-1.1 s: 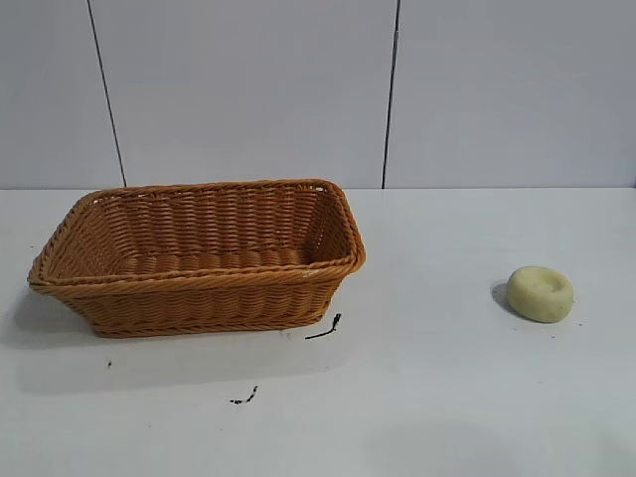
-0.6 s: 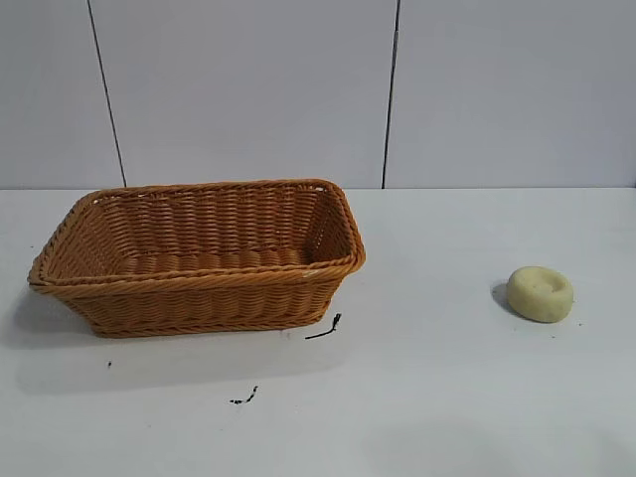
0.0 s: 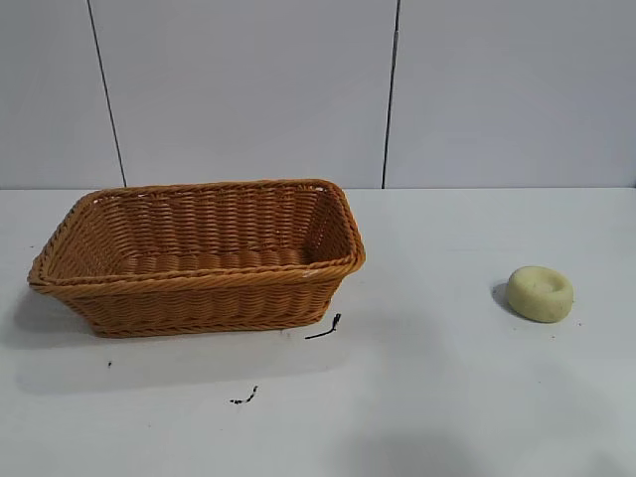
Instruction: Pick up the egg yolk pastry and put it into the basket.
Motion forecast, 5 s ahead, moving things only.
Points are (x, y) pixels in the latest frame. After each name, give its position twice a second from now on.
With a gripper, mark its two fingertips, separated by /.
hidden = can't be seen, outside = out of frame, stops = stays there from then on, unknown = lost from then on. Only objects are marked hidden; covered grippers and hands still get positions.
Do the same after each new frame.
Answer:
pale yellow egg yolk pastry: (540, 294) (540, 294) (540, 294) (540, 294) (544, 293) (538, 205) (498, 73) (269, 101) (224, 227) (212, 258) (212, 259)
black robot gripper: outside outside (534, 232)/(632, 228) (506, 298)/(596, 293) (523, 307)/(571, 294) (523, 219)/(568, 199) (484, 83)/(528, 58) (258, 115)/(297, 91) (215, 239)/(247, 218) (169, 203)/(248, 185) (316, 138)/(396, 129)

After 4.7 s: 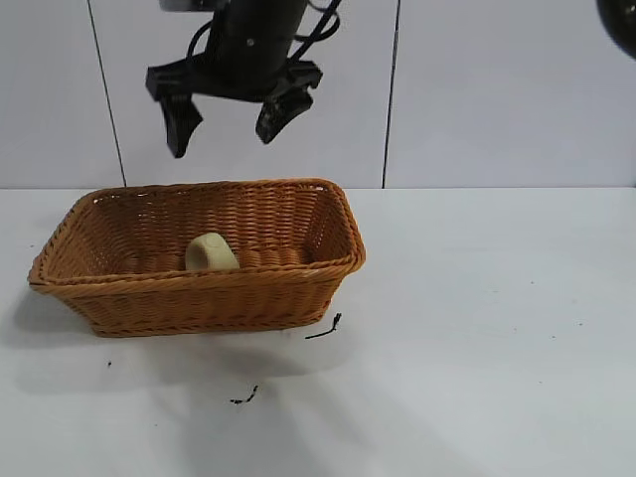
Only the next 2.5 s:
black robot gripper: (178, 158)/(265, 143) (394, 127)/(470, 121) (478, 89)/(564, 86) (523, 68)/(614, 66) outside outside

